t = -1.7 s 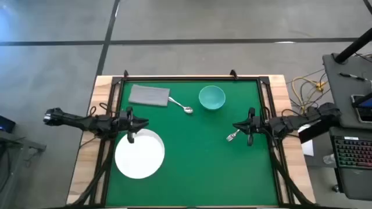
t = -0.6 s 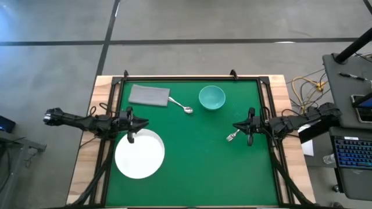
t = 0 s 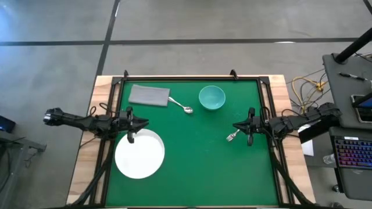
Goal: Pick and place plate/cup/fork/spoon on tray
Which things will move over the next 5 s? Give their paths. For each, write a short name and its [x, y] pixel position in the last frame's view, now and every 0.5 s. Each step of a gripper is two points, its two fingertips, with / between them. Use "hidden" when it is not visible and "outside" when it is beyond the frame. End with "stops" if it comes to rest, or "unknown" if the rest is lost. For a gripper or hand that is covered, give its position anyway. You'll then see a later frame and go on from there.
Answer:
robot's left gripper: [149, 122]/[149, 124] [149, 122]/[149, 124] [149, 122]/[149, 124] [149, 122]/[149, 124] [149, 122]/[149, 124] [149, 122]/[149, 124] [149, 122]/[149, 124] [149, 122]/[149, 124] [149, 122]/[149, 124] [148, 118]/[148, 120] [120, 97]/[119, 99]

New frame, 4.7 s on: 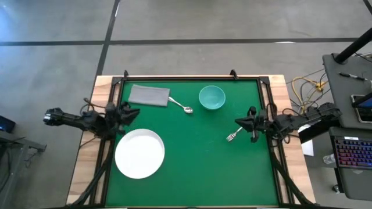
robot's left gripper: [141, 110]/[140, 112] [113, 94]/[111, 96] [113, 93]/[111, 94] [134, 99]/[134, 100] [149, 118]/[149, 120] [153, 124]/[153, 128] [157, 115]/[159, 123] [163, 112]/[165, 119] [164, 110]/[166, 117] [152, 108]/[154, 115] [143, 127]/[143, 133]
robot's right gripper: [235, 120]/[235, 120] [236, 119]/[236, 119] [236, 119]/[236, 119] [240, 112]/[240, 112] [243, 109]/[243, 109] [241, 108]/[241, 108] [239, 93]/[239, 92] [247, 82]/[247, 82] [243, 84]/[243, 83] [231, 92]/[236, 88] [224, 103]/[229, 99]

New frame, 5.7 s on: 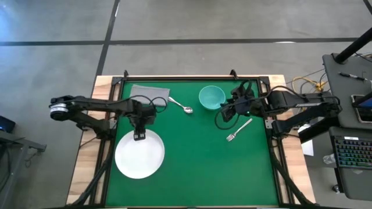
white plate: [139, 153] [149, 154] [159, 155] [176, 165] [192, 174] [191, 170] stops
robot's left gripper: [143, 126]/[144, 132] [142, 131]/[142, 135] [156, 133]/[157, 133] [175, 142]/[175, 142] [183, 153]/[183, 153] [181, 149]/[181, 149] [182, 148]/[183, 150] [181, 133]/[184, 137] [175, 115]/[176, 119] [181, 116]/[182, 120] [180, 118]/[181, 121]
robot's right gripper: [221, 104]/[226, 101] [221, 105]/[226, 101] [221, 106]/[226, 102] [229, 121]/[234, 116] [237, 126]/[242, 122] [233, 127]/[238, 124] [231, 124]/[237, 121] [232, 114]/[237, 111] [231, 105]/[237, 102] [233, 107]/[238, 104] [228, 100]/[234, 97]

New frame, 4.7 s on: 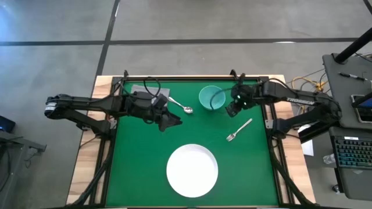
teal bowl: [212, 98] [212, 98] [212, 98] [212, 109] [210, 123] [204, 147] [191, 161] [192, 166] stops
robot's left gripper: [180, 118]/[182, 121] [176, 118]/[177, 121] [167, 117]/[169, 121] [163, 116]/[165, 120] [163, 118]/[165, 122] [164, 138]/[165, 141] [158, 144]/[158, 149] [152, 143]/[150, 149] [153, 145]/[152, 150] [154, 142]/[153, 147] [154, 141]/[153, 146]
robot's right gripper: [231, 107]/[237, 104] [223, 98]/[228, 95] [217, 95]/[222, 93] [222, 98]/[222, 98] [219, 116]/[219, 116] [211, 138]/[211, 138] [199, 153]/[199, 153] [202, 156]/[202, 155] [203, 160]/[205, 159] [204, 155]/[208, 152] [232, 143]/[235, 138]

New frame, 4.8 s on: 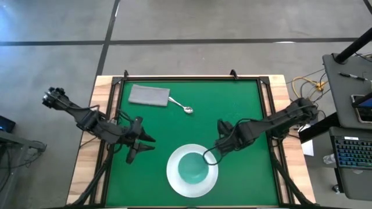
metal fork: [239, 131] [239, 131] [239, 131] [239, 131] [239, 131] [239, 131] [239, 136] [236, 144] [230, 152] [228, 154] [227, 156]
robot's left gripper: [155, 141]/[155, 147] [154, 139]/[154, 145] [157, 130]/[158, 134] stops
robot's right gripper: [227, 143]/[231, 140] [239, 140]/[240, 135] [242, 131]/[241, 126] [239, 130]/[238, 126] [241, 133]/[239, 129] [238, 134]/[237, 130] [238, 133]/[238, 133] [230, 141]/[230, 141] [228, 148]/[228, 148] [226, 150]/[226, 150] [225, 153]/[225, 153]

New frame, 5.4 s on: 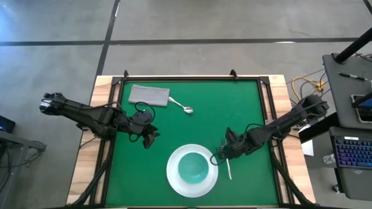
metal fork: [227, 160] [224, 167] stops
robot's left gripper: [158, 130]/[160, 134] [158, 130]/[160, 134] [158, 131]/[160, 135] [159, 131]/[160, 135] [173, 118]/[173, 123] [183, 105]/[182, 109] [181, 101]/[180, 105] [180, 102]/[180, 106] [181, 104]/[181, 107] [182, 105]/[182, 106] [185, 106]/[185, 106]
robot's right gripper: [226, 156]/[226, 156] [223, 164]/[223, 164] [223, 165]/[224, 165] [218, 161]/[222, 161] [229, 140]/[234, 138] [241, 126]/[245, 124] [243, 121]/[246, 121] stops

